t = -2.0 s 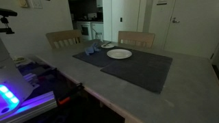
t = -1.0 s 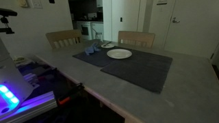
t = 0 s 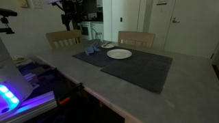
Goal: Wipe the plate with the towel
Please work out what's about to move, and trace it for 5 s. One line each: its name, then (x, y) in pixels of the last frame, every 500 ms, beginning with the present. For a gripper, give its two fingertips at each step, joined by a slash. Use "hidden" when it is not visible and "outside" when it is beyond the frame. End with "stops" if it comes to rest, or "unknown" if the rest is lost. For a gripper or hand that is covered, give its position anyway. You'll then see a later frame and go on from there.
blue towel: (92, 49) (92, 49) (92, 49) (92, 49) (92, 49) (92, 49) (92, 49) (92, 49) (92, 50) (94, 50) (98, 48)
gripper: (79, 30)/(69, 31) (82, 33)/(72, 34) (89, 41)/(79, 42) (91, 45)/(81, 45) (92, 45)/(82, 45) (96, 44)/(86, 44) (96, 49)/(87, 49) (98, 48)/(89, 48) (97, 50)/(90, 50) (95, 51)/(93, 51) (99, 48)/(98, 49)

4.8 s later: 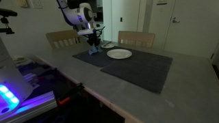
blue towel: (95, 49) (102, 45) (108, 41) (118, 40) (122, 44) (123, 50) (123, 55) (124, 51) (123, 49) (121, 52) (121, 53)
gripper: (97, 50)/(95, 50) (104, 46)/(102, 46) (110, 42)/(109, 43) (119, 42)/(118, 42) (125, 45)/(124, 45) (126, 53)/(125, 53) (124, 58)/(123, 58) (126, 51)/(125, 52) (123, 50)/(122, 50) (123, 54)/(122, 54) (122, 56)/(121, 56)

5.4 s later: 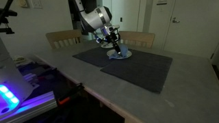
blue towel: (120, 52) (119, 51) (118, 51) (120, 51) (123, 52) (123, 51) (119, 51) (115, 50) (116, 50) (119, 50) (121, 51)
gripper: (121, 57)/(120, 56) (119, 55)/(119, 54) (118, 53)/(117, 53) (119, 54)/(118, 53) (123, 55)/(123, 55) (123, 56)/(122, 56) (120, 54)/(119, 53) (114, 52)/(113, 51) (118, 53)/(117, 52) (124, 53)/(123, 53) (120, 55)/(119, 54)

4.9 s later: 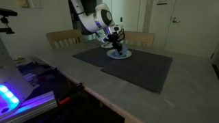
blue towel: (121, 51) (122, 51) (123, 51) (123, 51) (119, 51) (116, 50) (112, 50) (106, 47) (98, 45) (95, 47) (92, 48)
large white plate: (119, 54) (119, 54) (119, 54) (119, 54) (119, 54) (119, 54) (118, 54) (116, 53) stops
gripper: (121, 55)/(120, 55) (118, 53)/(117, 53) (117, 53)/(116, 52) (125, 55)/(124, 55) (122, 55)/(121, 55) (117, 54)/(116, 53) (114, 53)/(114, 52) (107, 49)/(106, 49) (97, 47)/(96, 46) (93, 48)/(92, 48) (95, 49)/(91, 48)

